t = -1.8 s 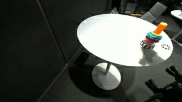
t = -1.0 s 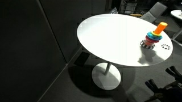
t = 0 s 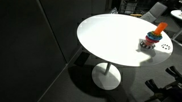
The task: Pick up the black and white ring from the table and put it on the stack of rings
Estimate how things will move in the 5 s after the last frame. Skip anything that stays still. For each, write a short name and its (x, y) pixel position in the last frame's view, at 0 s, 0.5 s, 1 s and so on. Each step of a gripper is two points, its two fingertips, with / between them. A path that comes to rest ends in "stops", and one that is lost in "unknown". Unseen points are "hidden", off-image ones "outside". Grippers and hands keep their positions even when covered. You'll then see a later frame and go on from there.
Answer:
gripper: outside/(177, 9) outside/(173, 12) outside/(172, 15) (179, 21)/(168, 25) (175, 28)/(163, 31) (169, 31)/(158, 33) (166, 31)/(156, 33) (164, 32)/(153, 33) (162, 32)/(152, 33) (163, 32)/(152, 33) (166, 34)/(155, 35)

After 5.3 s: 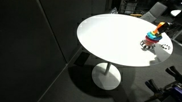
gripper: (167, 35)/(156, 36) (167, 37)/(156, 38) (167, 36)/(156, 37) (166, 35)/(156, 36) (161, 36)/(156, 36) (159, 36)/(159, 36) (160, 36)/(159, 36) (167, 39)/(167, 39) (172, 38)/(171, 38) (176, 40)/(168, 41) (176, 41)/(165, 43)

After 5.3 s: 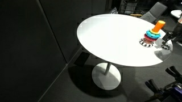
black and white ring: (166, 47) (166, 47) (166, 47) (166, 47) (165, 47) (164, 46) (166, 40) (169, 31) (172, 21) (170, 17) (167, 18)
gripper: (174, 42)/(164, 44) (171, 44)/(160, 46) (170, 45)/(160, 47) (171, 46)/(161, 47) (171, 47)/(162, 49) (169, 46)/(162, 47) (169, 40)/(162, 41) (174, 30)/(166, 32) (179, 20)/(171, 22) (175, 17)/(167, 18) (171, 19)/(164, 20)

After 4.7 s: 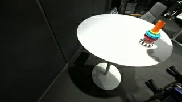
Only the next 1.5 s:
black and white ring: (169, 16) (166, 19) (164, 20) (162, 22)
gripper: (173, 17)/(166, 18) (171, 20)/(164, 21) (168, 21)/(161, 22) (165, 23)/(159, 24)

